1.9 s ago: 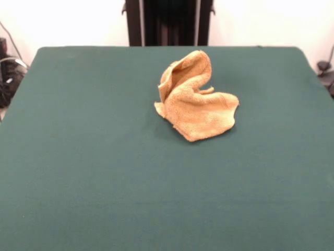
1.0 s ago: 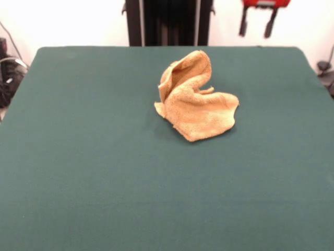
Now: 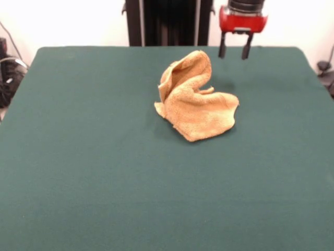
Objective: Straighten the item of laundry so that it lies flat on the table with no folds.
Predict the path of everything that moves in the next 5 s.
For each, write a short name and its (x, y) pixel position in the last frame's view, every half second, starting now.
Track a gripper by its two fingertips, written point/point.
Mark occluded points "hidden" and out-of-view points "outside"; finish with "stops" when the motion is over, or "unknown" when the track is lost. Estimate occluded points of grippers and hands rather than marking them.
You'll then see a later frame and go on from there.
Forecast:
gripper: (244, 57)/(227, 56) (223, 37)/(205, 35) (205, 25)/(186, 22) (211, 31)/(191, 29) (232, 46)/(213, 46) (231, 56)/(214, 56) (220, 60)/(204, 60) (219, 57)/(203, 57) stops

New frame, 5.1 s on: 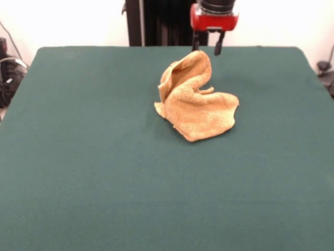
gripper: (218, 55)/(202, 54) (213, 49)/(196, 48) (208, 49)/(190, 48) (209, 46)/(191, 45) (211, 43)/(193, 42) (217, 35)/(199, 34) (212, 34)/(193, 33) (198, 35)/(179, 32) (200, 35)/(180, 32) (212, 45)/(193, 44) (213, 70)/(196, 70)

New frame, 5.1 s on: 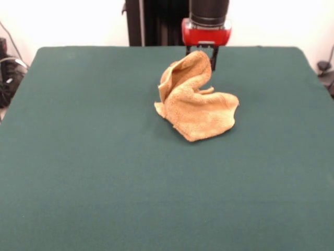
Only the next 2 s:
gripper: (213, 71)/(196, 71) (212, 70)/(194, 70) (212, 33)/(193, 31) (213, 18)/(193, 16) (212, 20)/(191, 17)

